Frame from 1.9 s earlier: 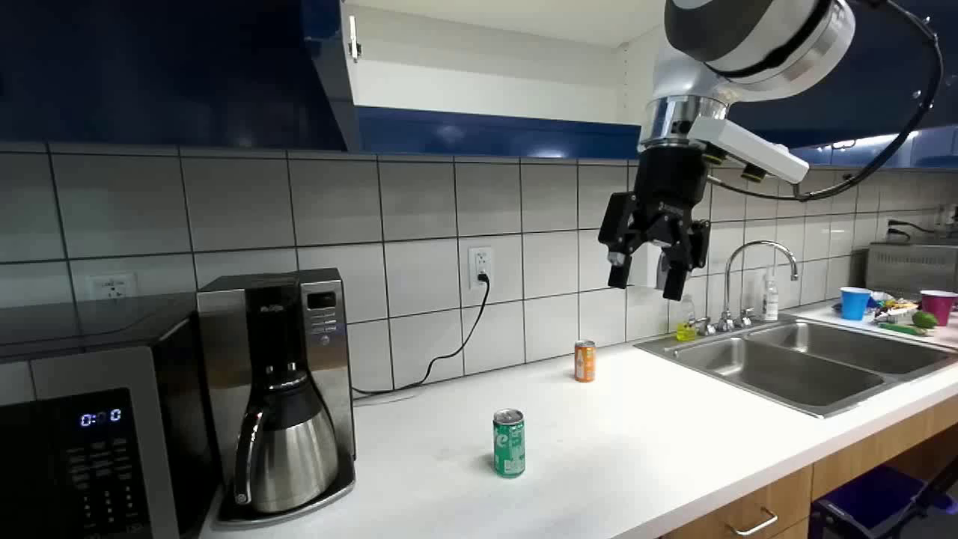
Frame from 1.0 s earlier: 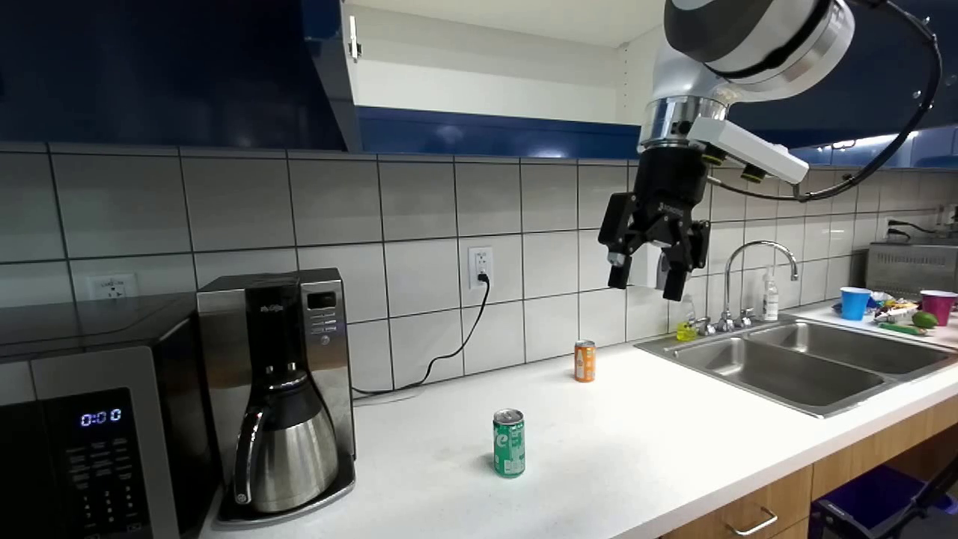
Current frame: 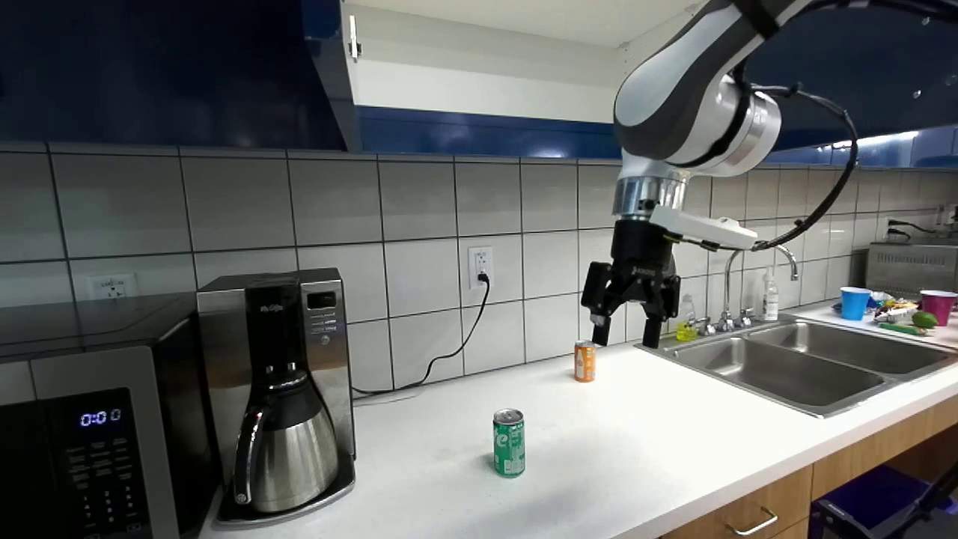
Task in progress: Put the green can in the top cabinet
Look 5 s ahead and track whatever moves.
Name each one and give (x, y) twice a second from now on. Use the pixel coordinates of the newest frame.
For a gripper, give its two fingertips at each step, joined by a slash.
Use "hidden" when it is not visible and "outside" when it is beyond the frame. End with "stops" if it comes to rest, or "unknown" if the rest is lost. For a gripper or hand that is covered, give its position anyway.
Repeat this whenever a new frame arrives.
green soda can: (509, 443) (509, 443) (509, 443) (509, 443) (509, 443) (509, 443) (509, 443) (509, 443) (508, 443) (508, 441) (512, 412)
gripper: (647, 345)/(603, 344) (633, 394)/(593, 401) (608, 421)/(572, 435) (577, 432)/(545, 452) (552, 431)/(520, 451) (544, 430)/(512, 451) (534, 430)/(502, 452) (529, 428)/(496, 450) (520, 434)/(499, 449) (520, 434)/(499, 449) (525, 425)/(502, 439)

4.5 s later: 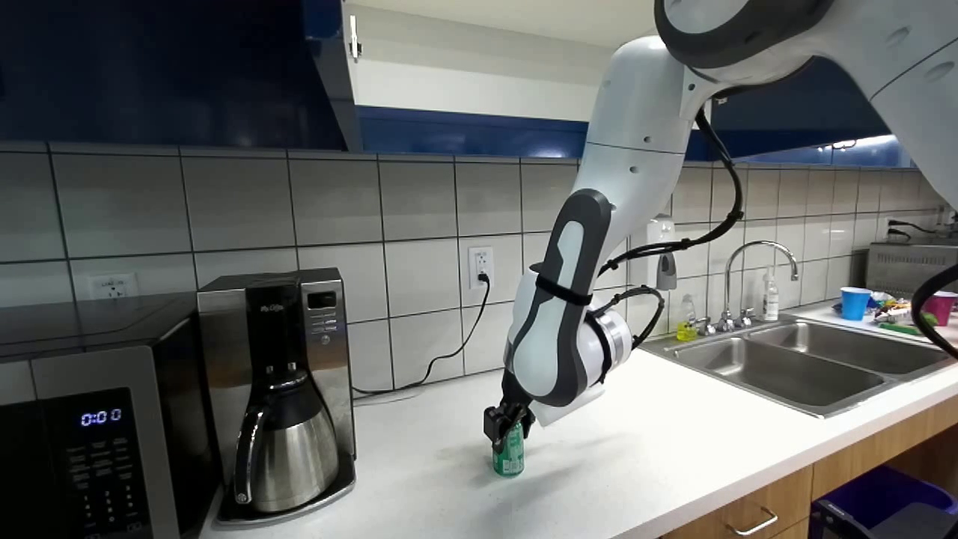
green soda can: (507, 443) (512, 414) (517, 385) (521, 353) (521, 284) (521, 214) (513, 162) (504, 111) (496, 78) (489, 64) (485, 57)
gripper: (520, 434)/(499, 449) (525, 427)/(502, 441) (527, 390)/(503, 402) (535, 347)/(511, 356) (545, 285)/(518, 292) (539, 215)/(510, 217) (529, 153)/(498, 152) (520, 104)/(489, 100) (511, 78)/(479, 73) (507, 63)/(475, 60) (504, 55)/(472, 53)

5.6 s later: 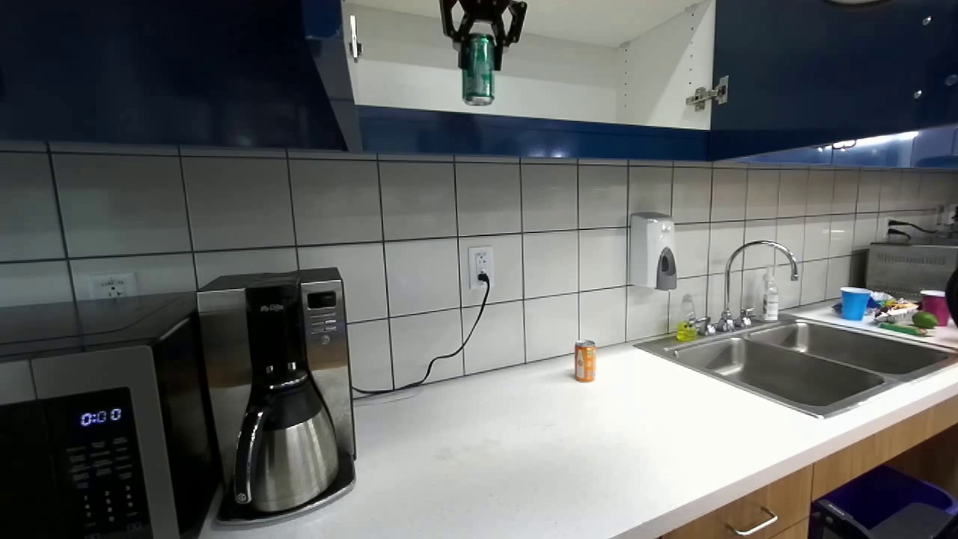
gripper: (495, 70)/(464, 69) (492, 75)/(461, 73) (490, 81)/(460, 80) (489, 83)/(459, 81) (493, 85)/(454, 83) (496, 88)/(452, 86) (495, 79)/(450, 76) (498, 64)/(452, 60) (507, 44)/(459, 38) (515, 22)/(464, 13) (531, 11)/outside

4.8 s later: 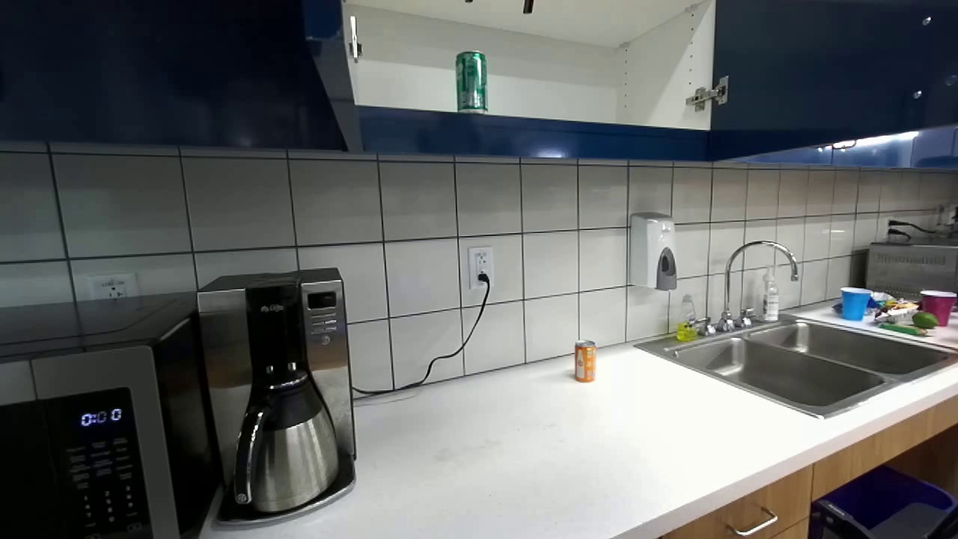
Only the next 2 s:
gripper: (524, 13)/(472, 3) (541, 18)/(485, 5) (566, 65)/(510, 53) (596, 137)/(541, 131) (611, 179)/(557, 175)

